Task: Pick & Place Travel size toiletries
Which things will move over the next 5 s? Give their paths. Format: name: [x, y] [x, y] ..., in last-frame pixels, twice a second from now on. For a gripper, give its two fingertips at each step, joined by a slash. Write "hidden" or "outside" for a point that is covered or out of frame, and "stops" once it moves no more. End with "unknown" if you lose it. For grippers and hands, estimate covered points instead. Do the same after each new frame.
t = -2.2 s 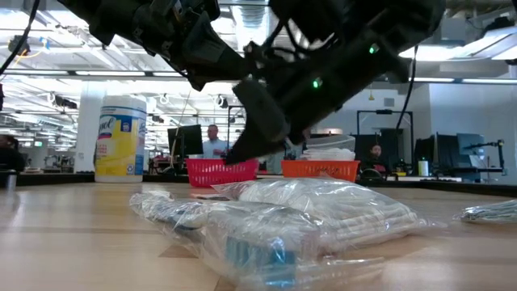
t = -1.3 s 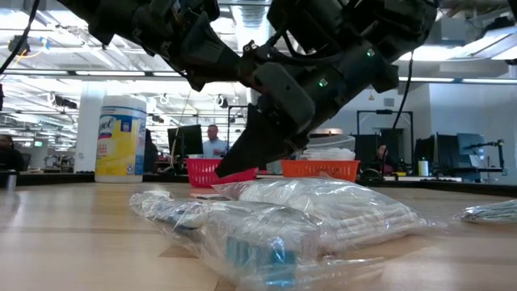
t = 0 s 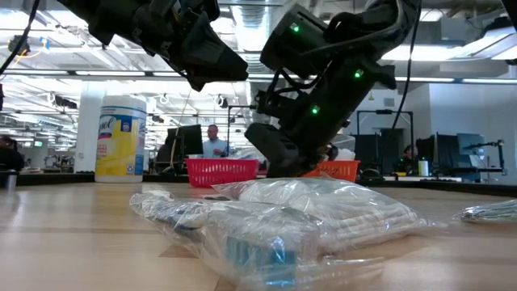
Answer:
robot's left gripper: [248, 74]/[246, 66] [248, 74]/[246, 66] [247, 75]/[246, 67] [247, 75]/[246, 67] [247, 75]/[246, 67] [246, 77]/[245, 69] [277, 98]/[278, 95] [255, 142]/[256, 141] stops
robot's right gripper: [267, 193]/[267, 193] [242, 149]/[242, 149] [221, 206]/[221, 206] [202, 212]/[202, 212] [218, 198]/[218, 198] [278, 157]/[278, 157] [293, 158]/[293, 158] [285, 186]/[285, 186] [287, 204]/[287, 204] [290, 191]/[290, 191] [287, 185]/[287, 185]

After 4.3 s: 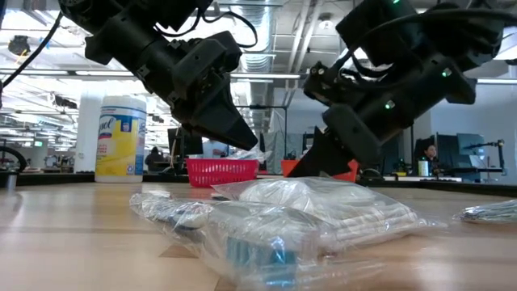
black comb in clear wrapper: [246, 198] [246, 198] [246, 198] [242, 198] [236, 197] [232, 197] [218, 197] [219, 196] [222, 195] [224, 193] [226, 192]
robot's left gripper: [253, 145]/[256, 143] [253, 145]/[256, 143] [253, 145]/[256, 142] [253, 145]/[256, 142] [234, 171]/[240, 167] [226, 182]/[237, 172] [211, 196]/[221, 186] [213, 195]/[222, 185] [216, 194]/[222, 184] [216, 193]/[218, 179] [222, 190]/[223, 181]
robot's right gripper: [284, 184]/[284, 184] [289, 188]/[289, 188] [291, 190]/[291, 190] [291, 199]/[291, 199] [291, 206]/[291, 206] [292, 211]/[292, 211] [277, 218]/[277, 218] [284, 198]/[284, 198] [282, 201]/[282, 201] stops

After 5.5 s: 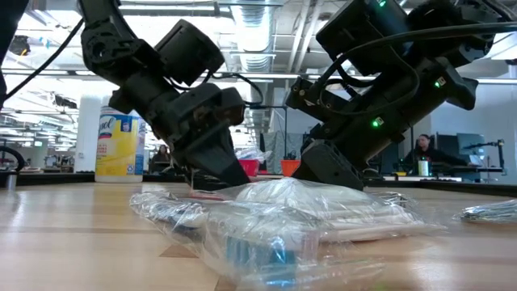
black comb in clear wrapper: [228, 185] [228, 187] [229, 141] [223, 84] hidden hidden hidden hidden hidden hidden hidden
robot's left gripper: [243, 204]/[245, 197] [240, 204]/[240, 204] [231, 151]/[231, 151] [226, 73]/[226, 73] outside outside outside outside outside outside outside
robot's right gripper: [281, 201]/[281, 201] [282, 199]/[282, 198] [288, 116]/[293, 109] [281, 75]/[287, 74] outside outside outside outside outside outside outside

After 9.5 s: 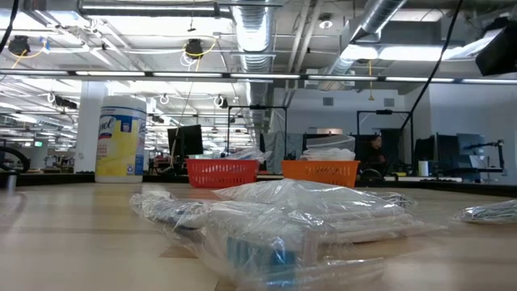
robot's right gripper: outside outside outside outside outside outside outside [512, 53]/[512, 53] [452, 4]/[452, 4] [436, 22]/[436, 22] outside

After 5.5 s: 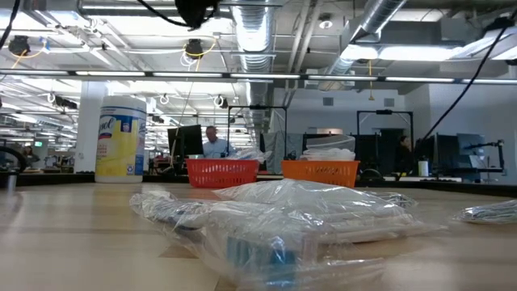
robot's left gripper: outside [276, 55]/[268, 33] [263, 34]/[251, 7] [263, 35]/[251, 8] [263, 36]/[252, 9] [254, 92]/[252, 79] [225, 167]/[225, 167] [223, 168]/[223, 168] [240, 158]/[240, 158] [238, 161]/[238, 161] [235, 178]/[235, 178]
robot's right gripper: outside [317, 38]/[317, 38] [314, 138]/[314, 138] [327, 176]/[327, 176] [323, 147]/[323, 147] [314, 54]/[314, 54] [314, 44]/[314, 44] [310, 41]/[310, 41] [311, 41]/[311, 41] [310, 40]/[310, 40] [304, 36]/[304, 36]

